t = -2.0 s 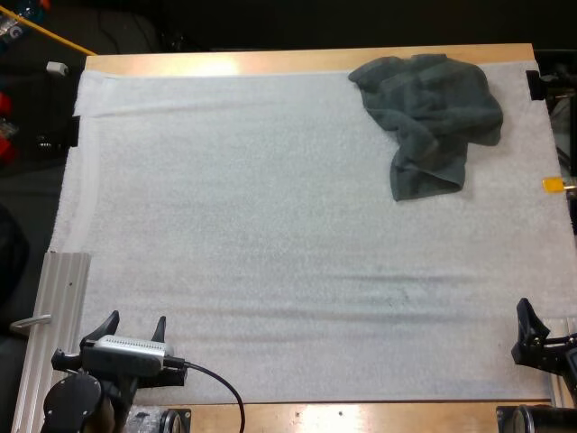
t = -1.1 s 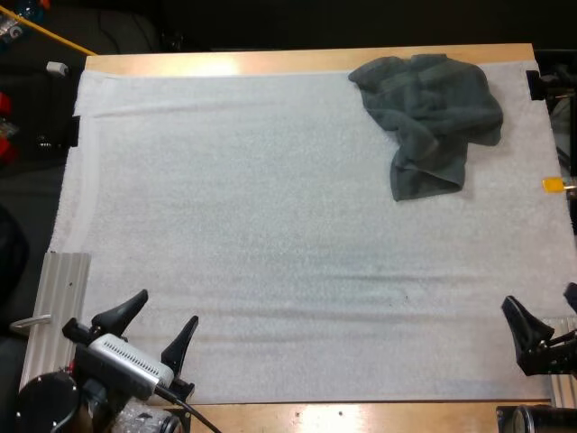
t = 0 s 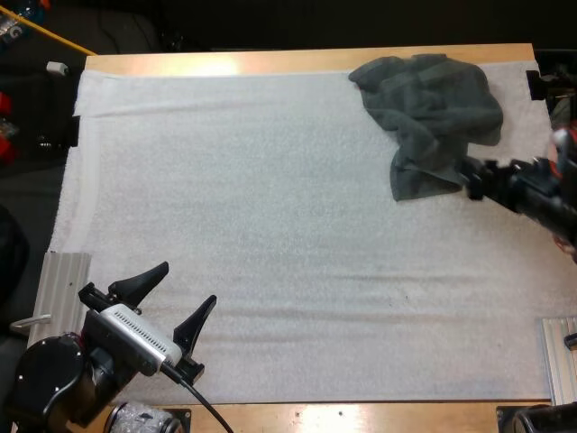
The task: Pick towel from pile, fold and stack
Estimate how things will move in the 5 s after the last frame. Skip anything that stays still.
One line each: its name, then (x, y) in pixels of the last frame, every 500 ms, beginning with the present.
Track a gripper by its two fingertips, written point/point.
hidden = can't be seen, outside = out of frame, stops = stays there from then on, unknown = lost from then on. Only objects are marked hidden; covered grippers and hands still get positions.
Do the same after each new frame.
dark grey towel: (429, 101) (429, 101) (429, 101) (432, 93) (450, 61) (451, 92) (343, 178) (325, 228) (329, 260) stops
robot's left gripper: (172, 270)/(214, 298) (172, 270)/(214, 298) (172, 270)/(214, 298) (172, 270)/(214, 298) (172, 270)/(214, 298) (172, 270)/(214, 298) (172, 270)/(214, 298) (172, 270)/(214, 298) (173, 273)/(214, 300) (180, 275)/(220, 302) (180, 280)/(220, 305)
robot's right gripper: (461, 163)/(518, 150) (444, 100)/(494, 111) (432, 102)/(467, 115) (439, 114)/(448, 118) (467, 31)/(469, 31) (466, 57)/(468, 57) (341, 151)/(343, 151) (345, 237)/(378, 210) (357, 235)/(396, 200) (377, 264)/(418, 232) (365, 286)/(404, 266)

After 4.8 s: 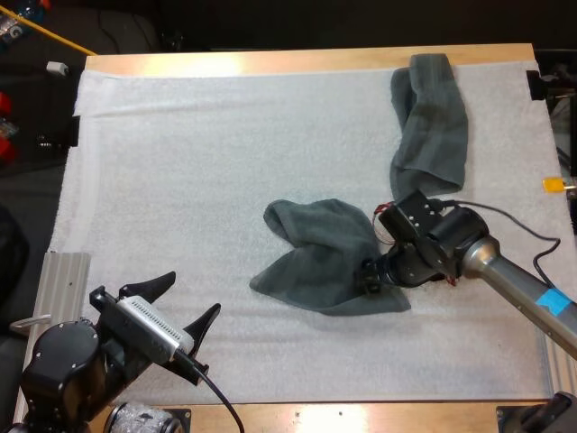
dark grey towel: (329, 260) (329, 260) (330, 262) (331, 271) (332, 273) (332, 273) (332, 273) (332, 273) (333, 273) (351, 289) (354, 292)
robot's left gripper: (180, 278)/(220, 304) (180, 285)/(220, 311) (180, 293)/(220, 317) (180, 294)/(220, 318) (182, 293)/(221, 317) (193, 287)/(231, 307) (194, 287)/(231, 307) (194, 287)/(231, 307) (194, 287)/(231, 307) (230, 283)/(264, 306) (280, 294)/(309, 315)
robot's right gripper: (368, 282)/(409, 259) (359, 291)/(396, 271) (362, 290)/(400, 270) (371, 349)/(400, 328) (393, 335)/(432, 314) (365, 352)/(407, 339) (369, 340)/(411, 345) (370, 339)/(394, 343) (382, 344)/(383, 344) (426, 355)/(427, 355) (426, 355)/(427, 355)

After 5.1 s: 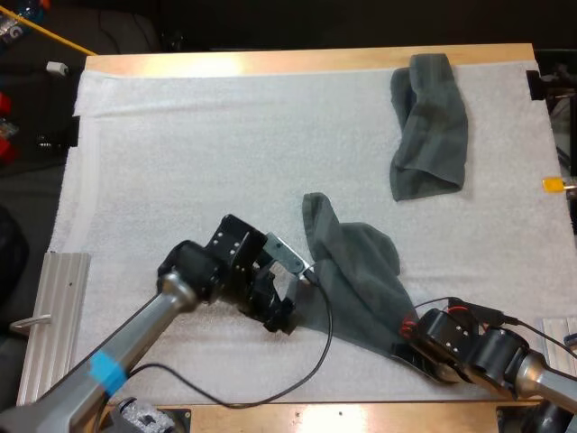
dark grey towel: (354, 292) (354, 292) (357, 292) (340, 285) (337, 298) (340, 317) (341, 309) (340, 283) (339, 265) (338, 263) (336, 260)
robot's left gripper: (283, 294)/(312, 313) (287, 308)/(316, 322) (309, 318)/(312, 320) (306, 309)/(307, 309) (288, 293)/(289, 293) (263, 321)/(263, 322) (282, 289)/(283, 289) (292, 228)/(293, 229) (282, 209)/(283, 209) (289, 206)/(290, 207) (281, 180)/(305, 176)
robot's right gripper: (426, 355)/(427, 355) (427, 355)/(427, 355) (427, 355)/(427, 355) (417, 334)/(417, 334) (419, 289)/(419, 289) (420, 316)/(420, 316) (392, 284)/(392, 283) (406, 229)/(406, 229) (401, 216)/(402, 216) (367, 196)/(396, 203) (374, 161)/(407, 161)

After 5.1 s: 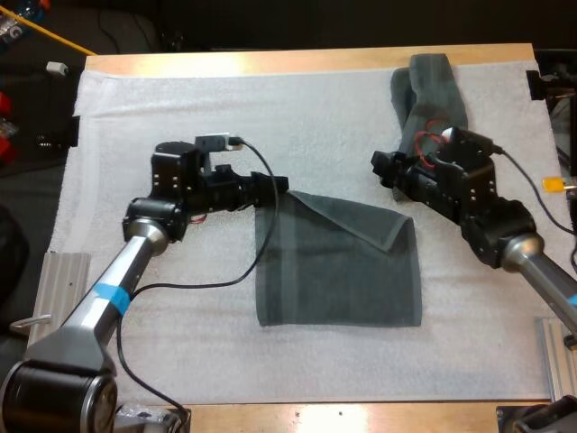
robot's left gripper: (277, 178)/(299, 173) (243, 189)/(272, 194) (213, 227)/(247, 235) (237, 252)/(271, 270) (242, 256)/(277, 275) (242, 256)/(277, 275) (242, 256)/(277, 275) (242, 256)/(277, 275) (242, 256)/(277, 275) (243, 264)/(277, 283) (227, 295)/(262, 313)
robot's right gripper: (377, 156)/(410, 153) (401, 188)/(431, 183) (435, 222)/(435, 222) (426, 237)/(426, 237) (409, 242)/(409, 242) (398, 254)/(399, 254) (383, 228)/(383, 228) (384, 172)/(384, 172) (419, 149)/(419, 149) (468, 182)/(468, 182) (497, 250)/(497, 250)

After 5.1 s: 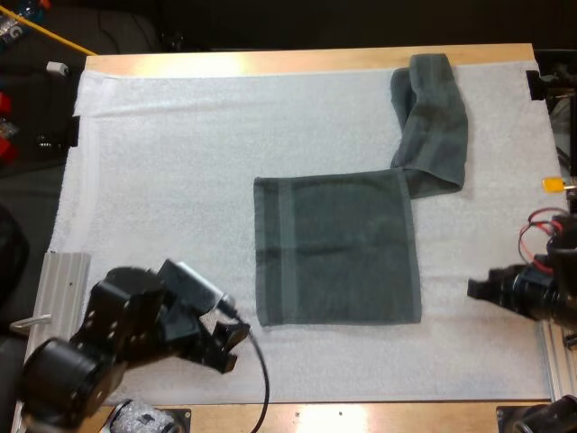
robot's left gripper: (221, 302)/(256, 320) (213, 319)/(248, 335) (221, 333)/(255, 346) (222, 332)/(256, 345) (222, 332)/(256, 345) (231, 318)/(259, 330) (252, 304)/(285, 313) (264, 305)/(298, 306) (266, 314)/(300, 314) (279, 310)/(309, 309) (288, 315)/(289, 315)
robot's right gripper: (493, 266)/(493, 266) (451, 311)/(484, 301) (422, 312)/(449, 309) (408, 310)/(434, 310) (403, 310)/(425, 312) (413, 306)/(415, 306) (415, 301)/(416, 301) (416, 304)/(417, 304) (416, 304)/(417, 304) (416, 304)/(417, 304) (416, 309)/(417, 309)

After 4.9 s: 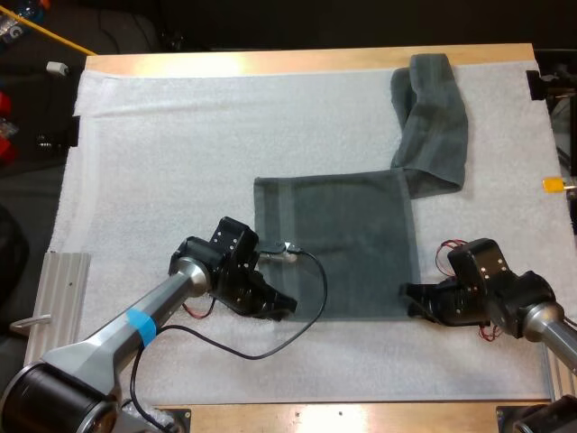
dark grey towel: (336, 248) (339, 260) (341, 272) (341, 265) (342, 261) stops
robot's left gripper: (289, 308)/(291, 308) (293, 355)/(294, 355) (298, 317)/(299, 317) (292, 278)/(293, 278) (291, 266)/(291, 266) (283, 259)/(297, 253) (279, 247)/(305, 239) (264, 251)/(291, 249) (235, 292)/(264, 294) (227, 311)/(256, 314) (227, 310)/(256, 311)
robot's right gripper: (416, 305)/(417, 305) (424, 341)/(425, 341) (413, 320)/(415, 320) (402, 268)/(403, 269) (408, 246)/(409, 247) (395, 224)/(407, 234) (380, 207)/(408, 211) (399, 237)/(434, 234) (424, 270)/(461, 265) (446, 255)/(483, 252) (457, 254)/(488, 255)

